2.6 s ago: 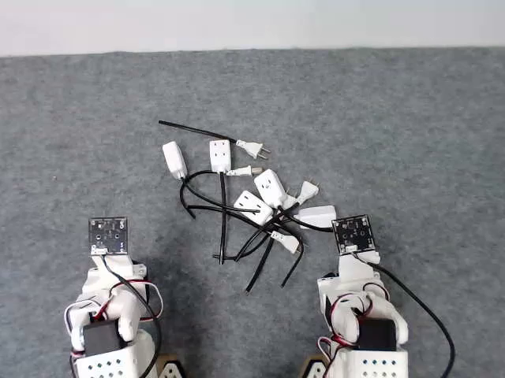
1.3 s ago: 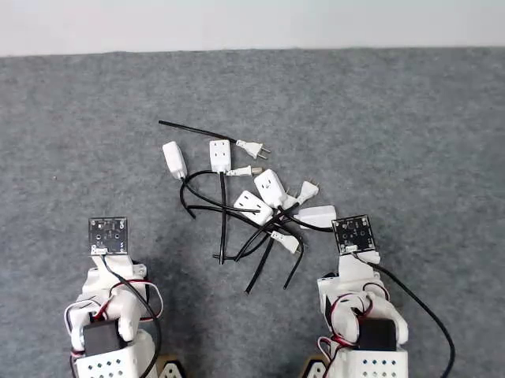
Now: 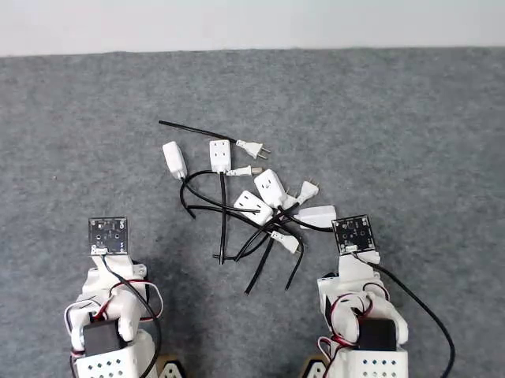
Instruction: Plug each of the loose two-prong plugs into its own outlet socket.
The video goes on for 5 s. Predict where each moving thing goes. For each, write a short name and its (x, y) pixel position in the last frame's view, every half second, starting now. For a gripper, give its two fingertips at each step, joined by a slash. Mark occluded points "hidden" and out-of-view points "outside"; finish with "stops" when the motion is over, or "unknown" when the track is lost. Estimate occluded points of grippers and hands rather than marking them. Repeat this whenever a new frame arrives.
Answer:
white outlet socket with black cord: (175, 161) (175, 161) (175, 161) (175, 161) (175, 161) (175, 161) hidden hidden hidden (175, 161) (203, 160)
white outlet socket with black cord: (220, 157) (220, 157) (220, 157) (220, 157) (220, 157) (220, 157) (220, 157) (220, 157) (220, 157) (220, 157) (230, 154)
left gripper: (129, 257)/(134, 257) (152, 255)/(158, 255) (154, 232)/(159, 233) (142, 203)/(148, 203) (139, 181)/(145, 180) (162, 166)/(169, 164) (175, 166)/(182, 163) (182, 169)/(189, 167) (181, 170)/(188, 167) (162, 168)/(167, 164) (187, 165)/(193, 163)
right gripper: (344, 266)/(350, 265) (344, 266)/(350, 265) (344, 266)/(350, 265) (346, 266)/(351, 265) (352, 266)/(357, 265) stops

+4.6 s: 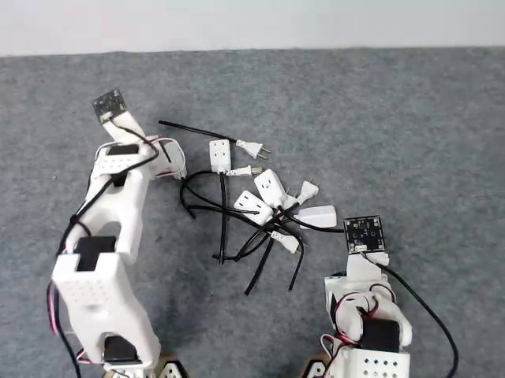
white outlet socket with black cord: (175, 161) (210, 160) (209, 158) (208, 152) (208, 149) (208, 147) (208, 146) (204, 151) hidden hidden (203, 154)
white outlet socket with black cord: (220, 157) (233, 153) stops
left gripper: (158, 168)/(163, 164) (195, 165)/(200, 162) (194, 162)/(206, 157) (190, 161)/(215, 147) (189, 158)/(219, 141) (191, 154)/(220, 140) (193, 153)/(221, 140) (192, 154)/(217, 144) (194, 160)/(215, 155) (189, 162)/(208, 154) (180, 158)/(199, 146)

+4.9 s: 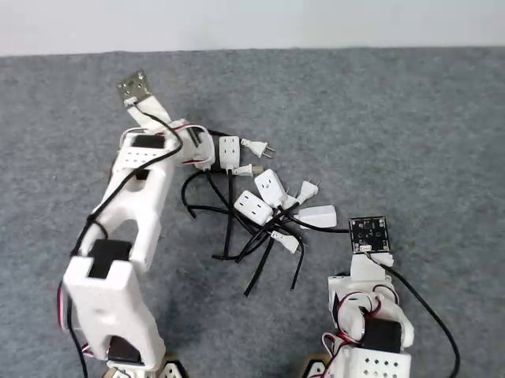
left gripper: (179, 159)/(200, 146) (182, 156)/(194, 146) (186, 157)/(194, 150) (196, 153)/(211, 144) (198, 150)/(221, 140) (197, 150)/(222, 138) (195, 152)/(223, 138) (194, 149)/(223, 138) (193, 147)/(222, 139) (193, 150)/(220, 142) (192, 152)/(216, 145)

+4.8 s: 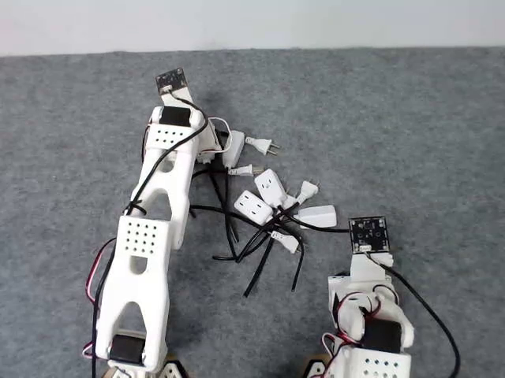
white outlet socket with black cord: (203, 147) (200, 152) (193, 160) (181, 215) (172, 220) (187, 214) (185, 212) (176, 211) (170, 210) (165, 209) (161, 208)
left gripper: (193, 151)/(219, 144) (190, 153)/(212, 147) (183, 160)/(205, 154) (171, 211)/(193, 209) (162, 213)/(184, 216) (177, 209)/(198, 211) (175, 207)/(197, 208) (165, 206)/(198, 213) (156, 205)/(187, 210) (148, 203)/(172, 205) (140, 202)/(157, 200)

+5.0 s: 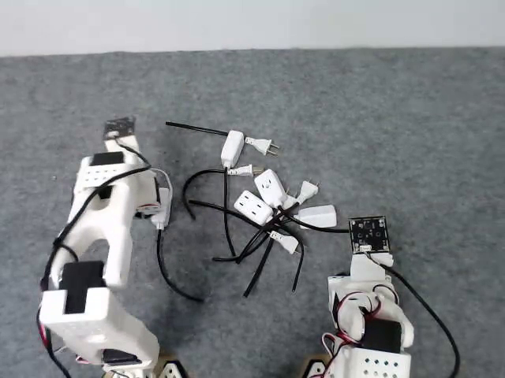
white outlet socket with black cord: (161, 208) (180, 206) (189, 205) (183, 205) (177, 205) (175, 205) (175, 205) (181, 204) (189, 203) stops
left gripper: (140, 202)/(157, 200) (162, 197)/(176, 197) (174, 192)/(185, 192) (168, 186)/(178, 186) (162, 180)/(171, 180) (158, 188)/(167, 187) (157, 204)/(165, 203) (163, 203)/(171, 202) (184, 197)/(192, 196) (188, 189)/(196, 189) (174, 183)/(182, 182)

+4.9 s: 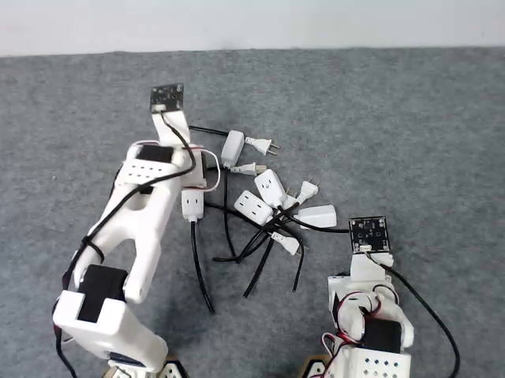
white two-prong plug with black cord: (261, 145) (261, 145) (261, 145) (261, 145) (261, 145) (261, 145) (261, 144) (260, 145) (258, 148) (256, 148) (297, 148)
left gripper: (180, 180)/(188, 180) (151, 196)/(159, 194) (123, 211)/(130, 209) (114, 212)/(121, 209) stops
right gripper: (356, 266)/(361, 265) (366, 242)/(374, 240) (377, 217)/(386, 214) (377, 187)/(390, 182) (329, 171)/(341, 158) (282, 158)/(294, 141) (267, 155)/(279, 138) (264, 156)/(275, 140) (259, 158)/(269, 145) (257, 158)/(266, 146) (298, 158)/(309, 146)

